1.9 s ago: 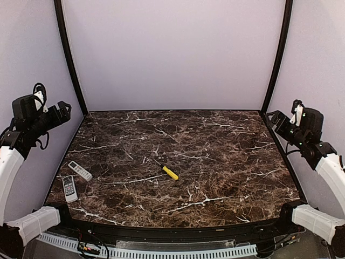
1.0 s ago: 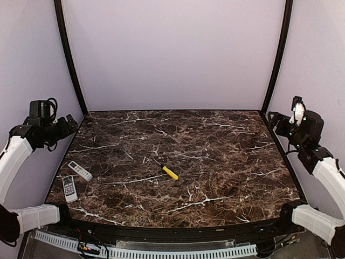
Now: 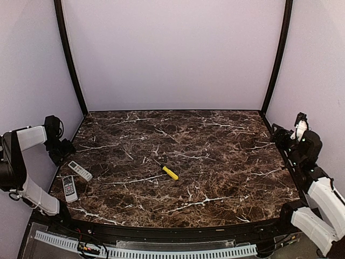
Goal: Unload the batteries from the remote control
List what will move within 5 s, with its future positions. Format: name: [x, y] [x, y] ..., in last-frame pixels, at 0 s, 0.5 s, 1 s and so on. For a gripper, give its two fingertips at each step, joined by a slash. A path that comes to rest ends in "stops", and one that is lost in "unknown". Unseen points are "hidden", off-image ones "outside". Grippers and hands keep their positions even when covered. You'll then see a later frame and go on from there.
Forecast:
slim white remote control: [80, 170] [80, 170] [81, 170] [84, 170] [85, 169] [85, 169] [85, 169] [85, 161] [96, 132] [115, 113] [120, 112]
robot's left gripper: [63, 163]/[74, 154] [66, 166]/[78, 157] [70, 168]/[81, 160] [82, 162]/[93, 158] [79, 162]/[90, 159] [80, 163]/[90, 161] [81, 163]/[89, 161] [80, 158]/[87, 156] [88, 122]/[94, 119] [125, 93]/[123, 93] [122, 96]/[118, 97]
robot's right gripper: [274, 124]/[291, 131] [272, 127]/[289, 133] [272, 126]/[288, 133] [270, 126]/[287, 133] [270, 126]/[287, 132] [270, 126]/[287, 132] [270, 126]/[287, 132] [271, 125]/[288, 132] [264, 112]/[279, 115] [220, 111]/[224, 110] [146, 127]/[150, 120]

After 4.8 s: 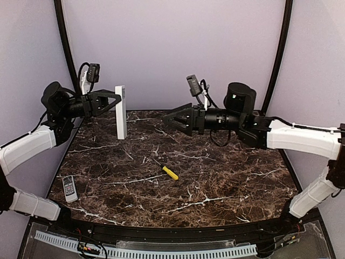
slim white remote control: [121, 112] [120, 112] [120, 112] [132, 112] [145, 115] [147, 123] [146, 127] [144, 129] [145, 129] [145, 129] [141, 122]
white battery cover: [125, 128] [124, 128] [124, 129] [137, 127] [151, 129] [153, 135] [152, 137] [151, 138] [152, 139] [152, 138] [151, 130]
robot's left gripper: [124, 97]/[120, 98] [122, 96]/[118, 98] [123, 96]/[119, 98] [125, 95]/[118, 98] [122, 93]/[125, 93] [134, 109]/[139, 107] [137, 115]/[142, 112] [140, 117]/[142, 116] [141, 118]/[143, 117] [141, 117]/[143, 116] [132, 107]/[133, 106]
robot's right gripper: [164, 121]/[167, 115] [122, 136]/[128, 127] [118, 132]/[122, 128] [125, 133]/[128, 130] [147, 133]/[153, 128] [150, 141]/[156, 136] [151, 143]/[157, 138] [149, 146]/[155, 141] [151, 146]/[157, 140] [150, 146]/[159, 138] [156, 134]/[174, 126]

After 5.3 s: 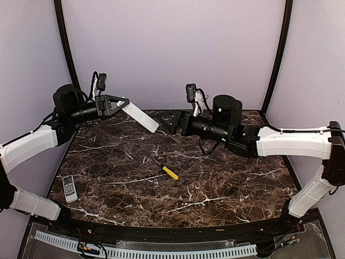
robot's left gripper: [128, 103]/[128, 102] [125, 96]/[124, 96] [125, 96]/[124, 96] [125, 96]/[124, 95] [125, 96]/[124, 95] [125, 96]/[124, 95] [125, 98]/[124, 97] stops
robot's right gripper: [157, 117]/[172, 116] [149, 120]/[160, 121] [144, 118]/[153, 119] [144, 115]/[149, 116] [144, 115]/[149, 116] [145, 115]/[149, 115] [147, 119]/[151, 119] [148, 121]/[152, 121] [147, 122]/[151, 122] [148, 125]/[152, 125] [148, 127]/[151, 127]

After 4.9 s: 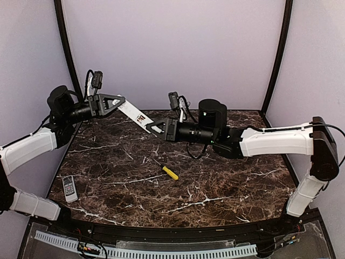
slim white remote control: [136, 115] [135, 115] [132, 110] [132, 111] [117, 111] [105, 114] [102, 117] [102, 119] [103, 120] stops
white battery cover: [154, 126] [153, 127] [153, 125] [155, 127] [178, 116] [221, 121] [235, 132] hidden [233, 151] stops
robot's left gripper: [124, 100]/[124, 99] [123, 101]/[123, 100] [121, 98]/[121, 97] [121, 98]/[121, 97] [111, 99]/[112, 98] [93, 104]/[95, 103] [91, 107]/[93, 105] [92, 108]/[93, 106] [94, 110]/[96, 109] stops
robot's right gripper: [148, 127]/[151, 127] [148, 128]/[151, 128] [151, 129]/[153, 130] [153, 132]/[153, 132] [171, 120]/[171, 120] [224, 121]/[224, 121] [234, 136]/[235, 136] [235, 138]/[236, 138] [232, 145]/[235, 145] [227, 144]/[235, 145] [188, 151]/[197, 148]

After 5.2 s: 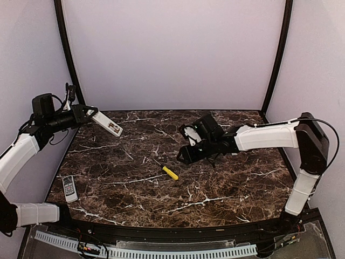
slim white remote control: [105, 122] [108, 124] [109, 124] [111, 126] [126, 136] [152, 150] [163, 154] [163, 155] [163, 156] [163, 157] [162, 161]
yellow-handled screwdriver: [167, 170] [167, 170] [167, 170] [169, 169] [178, 157] [193, 144] [199, 148] stops
robot's left gripper: [96, 112]/[98, 110] [98, 112]/[100, 111] [99, 113]/[101, 111] [100, 113]/[101, 112] [115, 121]/[117, 120] [152, 143]/[155, 143] [163, 140]/[165, 140] [162, 143]/[165, 142] [158, 144]/[164, 144] [156, 142]/[165, 142] [154, 141]/[164, 142]
robot's right gripper: [178, 159]/[187, 155] [168, 173]/[176, 169] [169, 177]/[176, 173] [170, 176]/[173, 174] [179, 167]/[182, 166] [196, 151]/[199, 151] [200, 155]/[202, 154] stops

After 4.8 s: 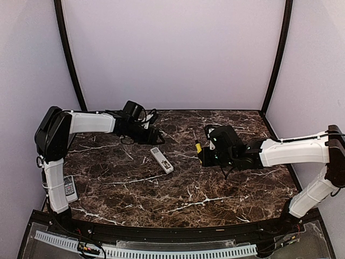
yellow-handled screwdriver: [199, 148] [199, 148] [186, 142] [173, 136] [168, 142] [166, 145] [167, 145] [166, 138] [165, 122] [164, 112] [164, 113]
robot's left gripper: [155, 142]/[164, 143] [150, 141]/[161, 142] [144, 113]/[147, 113] [146, 126]/[145, 127] [148, 127]/[147, 127] [149, 128]/[149, 128] [150, 129]/[150, 129] [151, 127]/[151, 127] [142, 107]/[142, 107] [141, 103]/[141, 103] [141, 104]/[141, 104]
robot's right gripper: [199, 155]/[202, 155] [199, 155]/[202, 154] [188, 150]/[190, 148] [181, 145]/[182, 144] [175, 152]/[176, 151] [173, 153]/[174, 152] [174, 154]/[174, 153] [178, 140]/[184, 136] [180, 121]/[185, 122] [172, 122]/[176, 122] [169, 116]/[171, 117]

